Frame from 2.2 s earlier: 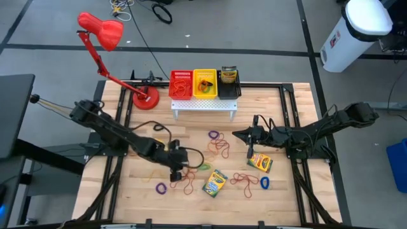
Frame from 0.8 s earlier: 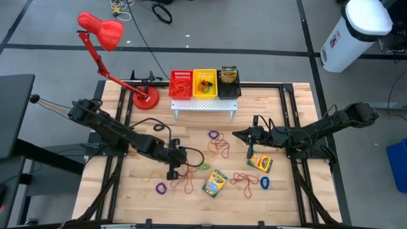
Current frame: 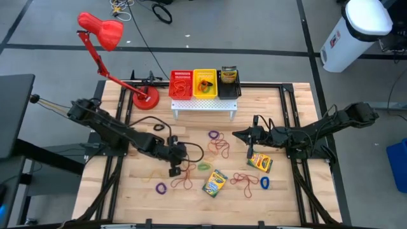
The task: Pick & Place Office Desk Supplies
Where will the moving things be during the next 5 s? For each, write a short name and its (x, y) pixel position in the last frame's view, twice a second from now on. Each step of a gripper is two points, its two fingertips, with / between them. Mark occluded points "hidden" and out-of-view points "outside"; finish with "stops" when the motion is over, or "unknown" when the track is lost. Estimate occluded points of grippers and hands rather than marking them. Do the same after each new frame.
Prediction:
yellow rubber band: (186, 165) (188, 163) (188, 163) (188, 161) (188, 152) (184, 115) (181, 83) (182, 85) hidden (182, 90) (182, 90)
robot's left gripper: (185, 157)/(185, 160) (185, 157)/(185, 162) (184, 158)/(184, 162) (185, 159)/(185, 160) (186, 145)/(186, 145) (183, 100)/(183, 100) (176, 76)/(177, 76) (177, 76)/(180, 81) (189, 88)/(190, 91) (206, 125)/(206, 126) (210, 143)/(210, 143)

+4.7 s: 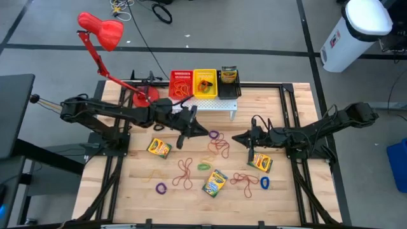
yellow rubber band: (207, 158) (207, 158) (207, 158) (207, 158) (207, 158) (207, 158) (204, 159) (189, 148) (185, 118) (181, 88) (181, 78)
robot's left gripper: (208, 132)/(208, 134) (210, 148)/(210, 148) (208, 158)/(208, 160) (206, 159)/(206, 165) (205, 155)/(206, 161) (202, 156)/(202, 161) (200, 157)/(200, 158) (195, 139)/(195, 139) (184, 110)/(184, 111) (176, 73)/(176, 73) (180, 72)/(180, 72)

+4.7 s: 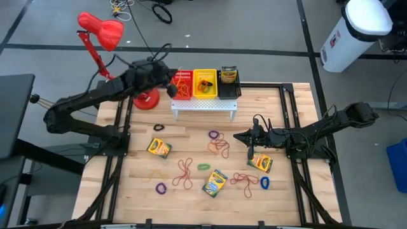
yellow rubber band: (179, 76) (182, 80) (185, 83) stops
blue hair tie: (265, 183) (265, 183) (265, 183) (265, 183) (265, 183) (265, 183) hidden hidden hidden hidden (232, 153)
robot's left gripper: (177, 71)/(177, 71) (181, 75)/(182, 76) (177, 76)/(180, 81) (181, 93)/(181, 93) (189, 130)/(189, 130) (182, 138)/(181, 139) stops
robot's right gripper: (233, 136)/(234, 136) (233, 136)/(234, 136) (233, 136)/(234, 136) (234, 136)/(234, 136) (233, 137)/(233, 137) (234, 145)/(234, 145) (256, 184)/(256, 182) (264, 184)/(262, 178) (264, 180)/(263, 176) (250, 177)/(250, 176) (233, 145)/(234, 144)

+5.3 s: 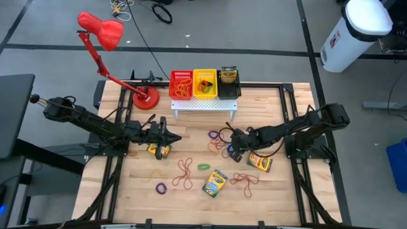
blue hair tie: (231, 149) (231, 149) hidden (216, 135) (209, 110) (203, 84) (203, 81) hidden (207, 89) stops
robot's left gripper: (182, 138)/(182, 138) (182, 138)/(182, 138) (182, 138)/(182, 138) (182, 138)/(182, 138) (182, 138)/(182, 139) (182, 138)/(182, 139) (182, 138)/(182, 139) (182, 138)/(182, 139) (182, 138)/(182, 139) (182, 138)/(181, 139) (185, 153)/(185, 154)
robot's right gripper: (234, 146)/(236, 144) (235, 153)/(235, 145) (233, 155)/(233, 150) (224, 150)/(224, 149) (207, 106)/(208, 105) (206, 85)/(206, 84) (204, 84)/(207, 82) (205, 93)/(206, 91) (222, 130)/(222, 130) (238, 147)/(238, 147) (235, 133)/(235, 133)

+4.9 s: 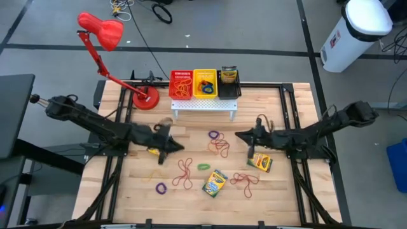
red rubber band: (182, 172) (182, 173) (182, 173) (182, 174) (180, 141) (177, 108) (176, 80) (180, 79) (182, 84) stops
robot's left gripper: (184, 149)/(184, 149) (189, 162)/(190, 167) (184, 159)/(187, 164) (185, 159)/(187, 163) (186, 154)/(186, 155) (177, 109)/(177, 109) (174, 72)/(175, 72) (181, 76)/(182, 77) (177, 87)/(179, 92) (181, 139)/(181, 139) (177, 139)/(177, 139)
robot's right gripper: (235, 133)/(235, 133) (237, 134)/(237, 134) (232, 140)/(232, 140) (231, 140)/(231, 140) (230, 140)/(230, 140) (224, 140)/(224, 140) (224, 140)/(224, 140) (224, 140)/(224, 140) (224, 140)/(224, 140) (223, 148)/(223, 148) (222, 150)/(222, 149)

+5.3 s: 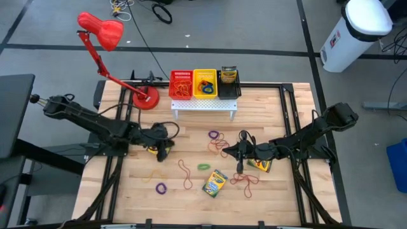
purple hair tie: (161, 188) hidden hidden hidden hidden hidden (186, 140) (201, 92) hidden hidden (207, 86)
robot's left gripper: (174, 144)/(175, 146) (171, 182)/(170, 185) (161, 193)/(160, 196) (159, 194)/(159, 197) (158, 190)/(157, 198) (161, 192)/(161, 193) (185, 141)/(185, 141) (206, 80)/(206, 80) (208, 83)/(210, 85) (203, 85)/(205, 90) (194, 124)/(194, 125)

